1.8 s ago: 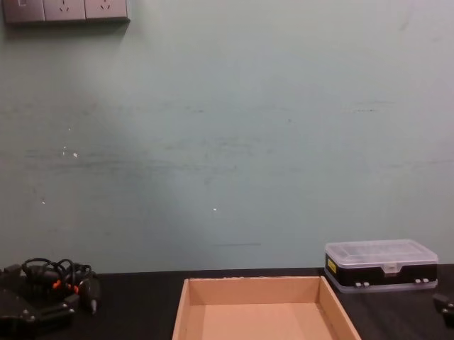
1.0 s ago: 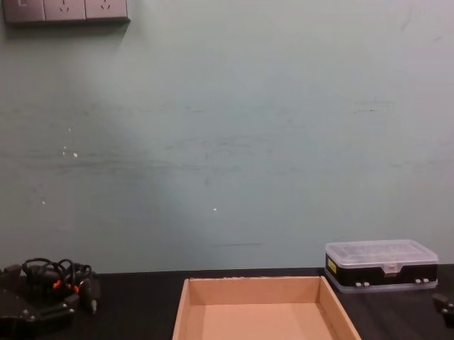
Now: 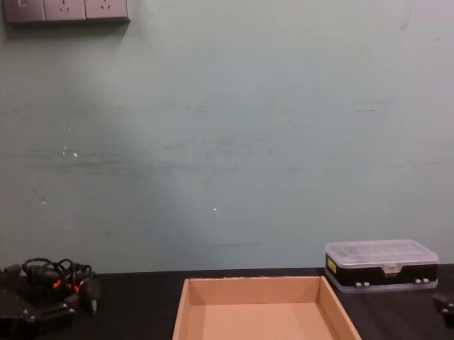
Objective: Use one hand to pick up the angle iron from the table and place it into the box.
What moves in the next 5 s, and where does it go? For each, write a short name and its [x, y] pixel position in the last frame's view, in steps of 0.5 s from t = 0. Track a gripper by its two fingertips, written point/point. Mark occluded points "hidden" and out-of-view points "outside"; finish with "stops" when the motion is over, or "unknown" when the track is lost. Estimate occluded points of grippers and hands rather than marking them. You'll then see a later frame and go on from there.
robot's right gripper: [438, 302]/outside outside outside outside outside outside outside outside outside outside/[422, 328] [331, 281]/[346, 266]

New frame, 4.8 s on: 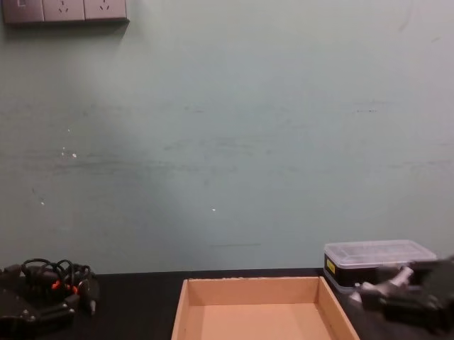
silver angle iron bracket: [382, 288] [338, 290] [293, 292] [285, 300] [285, 310] [286, 319] stops
robot's right gripper: [362, 296]/[376, 277] [292, 280]/[308, 268] [269, 292]/[284, 281] [270, 306]/[285, 295] [267, 306]/[286, 293] [261, 311]/[294, 288] [263, 311]/[297, 286] [289, 313]/[325, 282] outside/[363, 317] outside outside

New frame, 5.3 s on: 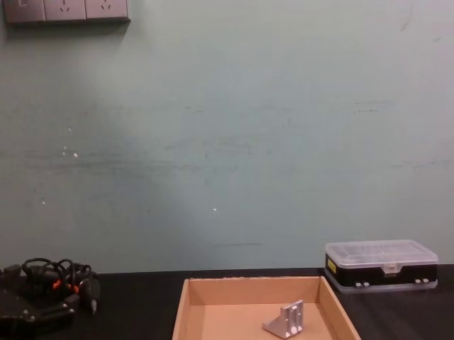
robot's right gripper: outside outside outside outside outside outside outside outside outside outside [284, 297]/[309, 280]

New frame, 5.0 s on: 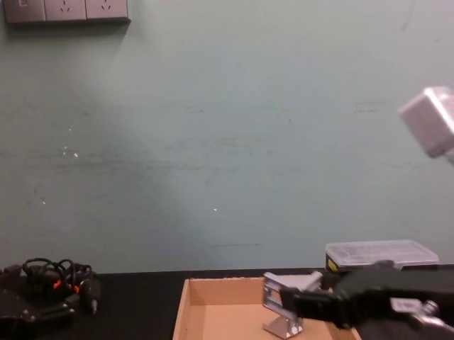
silver angle iron bracket: [289, 293] [259, 310] [252, 325] hidden hidden [258, 337] stops
robot's right gripper: [284, 297]/[309, 280] [249, 311]/[272, 296] [247, 332]/[270, 317] [243, 334]/[275, 312] [239, 337]/[281, 308] [248, 328]/[290, 298] [264, 325]/[306, 291] outside/[341, 301] outside outside outside

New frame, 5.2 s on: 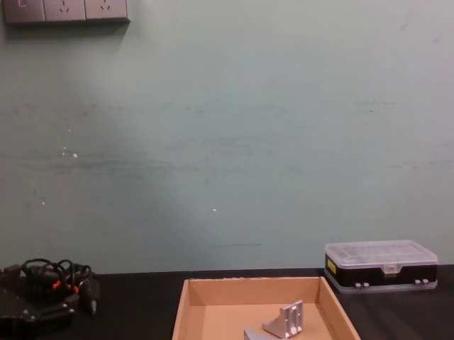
silver angle iron bracket: hidden hidden hidden hidden hidden hidden hidden [336, 313] [337, 311] [324, 317] [316, 322]
robot's right gripper: outside outside outside outside outside outside outside [332, 315]/[350, 294] [331, 312]/[349, 295] [317, 320]/[334, 304] [308, 324]/[325, 309]

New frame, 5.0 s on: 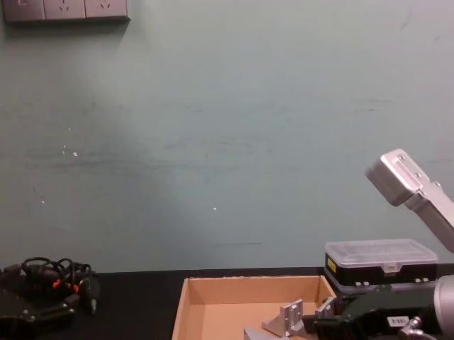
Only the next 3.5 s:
silver angle iron bracket: [316, 322] [321, 334] hidden [321, 334] stops
robot's right gripper: [308, 324]/[325, 309] [306, 325]/[326, 308] [300, 332]/[335, 301] [299, 328]/[335, 297] [301, 301]/[338, 268] [341, 300]/[386, 264] [421, 329]/outside [425, 335]/outside

